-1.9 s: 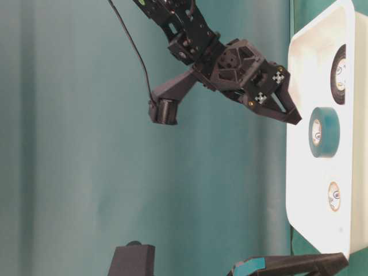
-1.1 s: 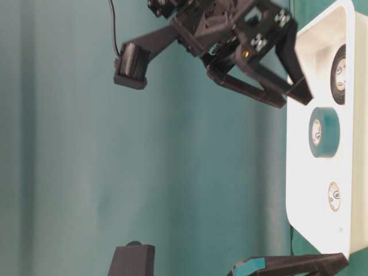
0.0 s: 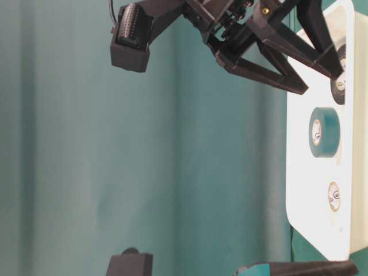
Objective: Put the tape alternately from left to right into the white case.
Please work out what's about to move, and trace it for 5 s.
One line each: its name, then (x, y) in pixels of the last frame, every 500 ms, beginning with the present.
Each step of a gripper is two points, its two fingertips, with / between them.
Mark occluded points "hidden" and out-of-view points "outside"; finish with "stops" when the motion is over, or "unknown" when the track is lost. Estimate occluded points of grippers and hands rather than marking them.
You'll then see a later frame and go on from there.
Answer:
robot's left gripper: (347, 263)/outside outside outside outside outside outside outside outside outside outside outside
robot's right gripper: (334, 75)/(302, 87) (334, 75)/(302, 87) (334, 75)/(303, 87) (334, 75)/(303, 87) (335, 74)/(303, 87) (335, 74)/(303, 86) (338, 71)/(306, 84) (339, 71)/(306, 84) (338, 71)/(306, 84) (339, 70)/(306, 84) (344, 66)/(310, 80)

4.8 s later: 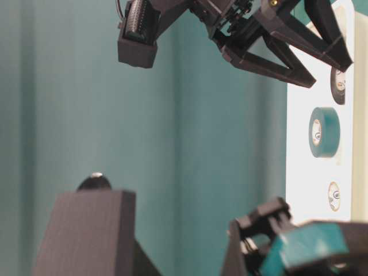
yellow tape roll: hidden hidden (314, 155) (315, 143) (318, 137) (327, 137) (338, 137) (343, 137) stops
robot's left gripper: outside (348, 163)/(364, 172) (291, 144)/(302, 147) (295, 136)/(304, 137) (297, 131)/(307, 131) (284, 130)/(319, 130) (275, 135)/(309, 135) (272, 141)/(315, 155) (280, 175)/(325, 203) (303, 210)/(349, 249) (304, 214)/(350, 256)

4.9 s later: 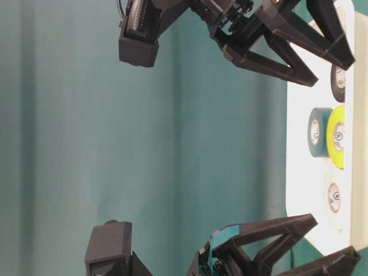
robot's left gripper: (303, 214)/(349, 254) (315, 226)/(364, 270) (317, 227)/(366, 272) (321, 232)/outside (324, 236)/outside (324, 236)/outside (325, 236)/outside (328, 240)/outside stops
robot's right gripper: (345, 64)/(312, 79) (352, 60)/(316, 79) outside/(363, 120) outside outside outside outside outside outside outside outside

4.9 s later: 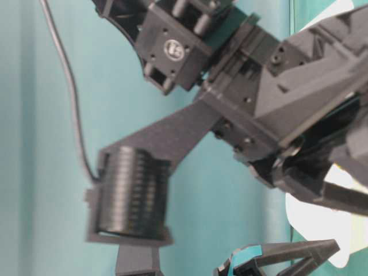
red tape roll: hidden (352, 145) (306, 108) (292, 87) (293, 83) (305, 81) (322, 80) stops
robot's left gripper: (328, 240)/outside (328, 240)/outside (334, 247)/outside (335, 247)/outside (335, 247)/outside (335, 247)/outside (335, 248)/outside (335, 248)/outside (335, 248)/outside (336, 249)/outside outside
robot's right gripper: outside outside/(367, 147) (317, 113)/(313, 113) (300, 95)/(297, 94) (299, 92)/(296, 90) (302, 88)/(299, 86) (312, 92)/(292, 80) (311, 93)/(288, 86) (336, 74)/(304, 85) (366, 51)/(325, 75) (365, 51)/(324, 76)

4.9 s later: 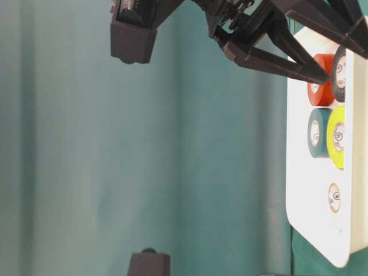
blue tape roll: hidden hidden hidden hidden hidden hidden hidden (308, 266) (300, 227) (297, 198) (300, 191)
robot's left gripper: outside outside outside outside outside outside outside (299, 259)/(306, 266) (285, 220)/(293, 222) (281, 192)/(288, 192) (275, 189)/(288, 187)
robot's right gripper: (365, 51)/(324, 76) (366, 51)/(325, 75) (366, 50)/(325, 75) outside/(327, 74) outside/(328, 74) outside/(328, 74) outside/(328, 74) outside/(329, 74) outside/(328, 74) outside/(330, 74) outside/(335, 73)

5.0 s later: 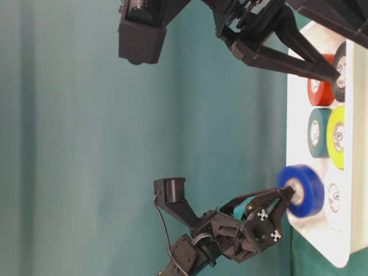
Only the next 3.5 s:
blue tape roll: (301, 191) (319, 187) stops
robot's left gripper: (275, 189)/(290, 188) (271, 191)/(299, 189) (275, 193)/(304, 192) (278, 200)/(313, 212) (308, 215)/(354, 245) (326, 228)/outside (327, 228)/outside unknown

